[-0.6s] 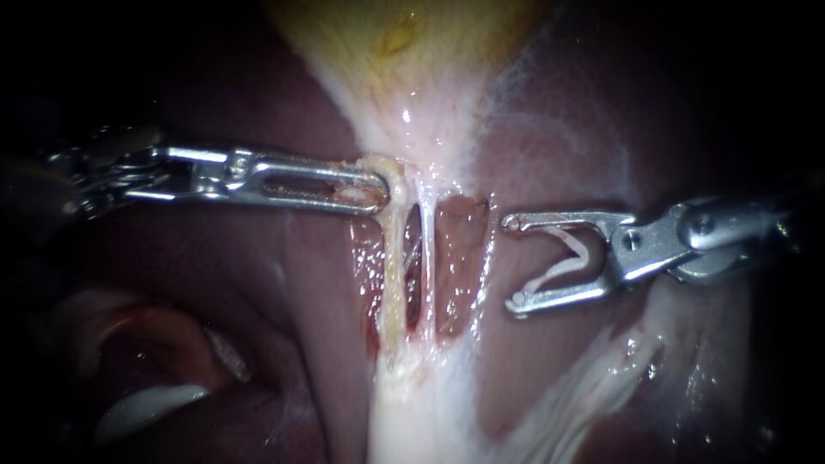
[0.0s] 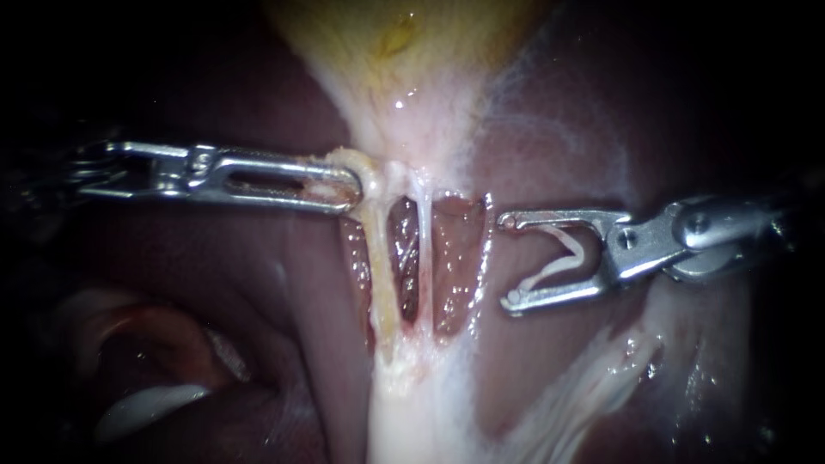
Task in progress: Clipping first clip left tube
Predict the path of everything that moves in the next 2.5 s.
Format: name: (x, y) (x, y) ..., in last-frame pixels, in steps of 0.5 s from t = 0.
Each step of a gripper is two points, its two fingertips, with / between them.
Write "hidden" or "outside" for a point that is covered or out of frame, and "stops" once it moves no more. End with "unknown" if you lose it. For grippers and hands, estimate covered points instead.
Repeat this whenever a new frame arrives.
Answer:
white surgical clip: (548, 260) (523, 262) (451, 289) (404, 309) (379, 342) (367, 344)
right gripper: (499, 219)/(503, 305) (476, 220)/(480, 303) (409, 254)/(406, 327) (374, 276)/(360, 347) (331, 312)/(334, 380) (321, 321)/(322, 376)

